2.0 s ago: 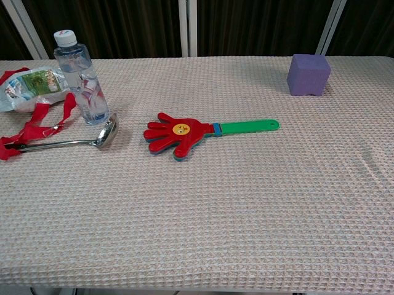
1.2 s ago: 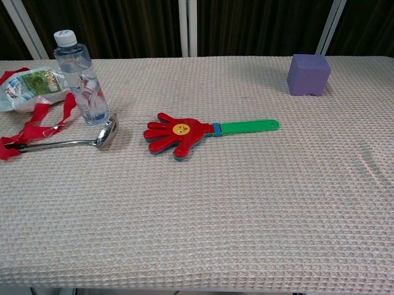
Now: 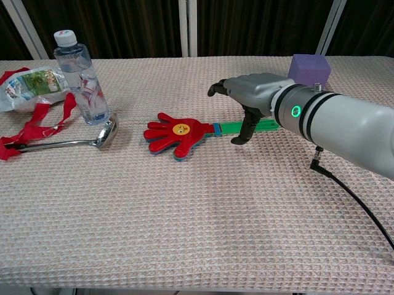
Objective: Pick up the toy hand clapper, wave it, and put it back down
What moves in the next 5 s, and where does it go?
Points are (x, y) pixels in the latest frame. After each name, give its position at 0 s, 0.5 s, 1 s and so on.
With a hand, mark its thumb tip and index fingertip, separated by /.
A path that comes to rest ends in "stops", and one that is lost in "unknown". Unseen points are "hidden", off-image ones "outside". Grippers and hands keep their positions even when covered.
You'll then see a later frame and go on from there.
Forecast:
red toy hand clapper with green handle: (199, 132) (199, 132) (199, 132) (199, 132) (196, 125) (190, 101) (208, 44) (222, 15) (218, 52) (239, 60) (260, 1)
five-fingered robot hand: (233, 142)/(209, 95) (219, 141)/(205, 112) (209, 140)/(201, 121) (207, 136)/(202, 121) (206, 128)/(201, 115) (203, 104)/(199, 90) (220, 54)/(221, 38) (228, 27)/(230, 14) (234, 57)/(233, 42) (250, 58)/(247, 46) (254, 1)/(255, 0)

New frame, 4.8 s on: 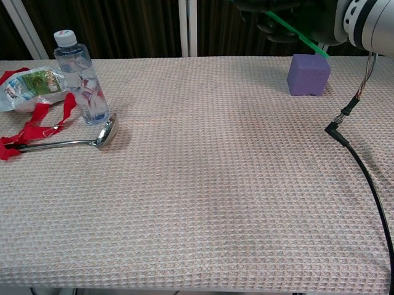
red toy hand clapper with green handle: (241, 1) (288, 1) (258, 60) (235, 59) (270, 19) (270, 17) (239, 48) (230, 68) (264, 6) (235, 69) (212, 111)
five-fingered robot hand: (235, 2)/(240, 0) (282, 0)/(277, 0) (267, 58)/(260, 47) (250, 62)/(247, 46) (274, 19)/(270, 13) (275, 23)/(271, 15) (253, 58)/(252, 43) (244, 73)/(241, 57) (263, 9)/(260, 5) (244, 71)/(241, 61) (226, 114)/(222, 97)

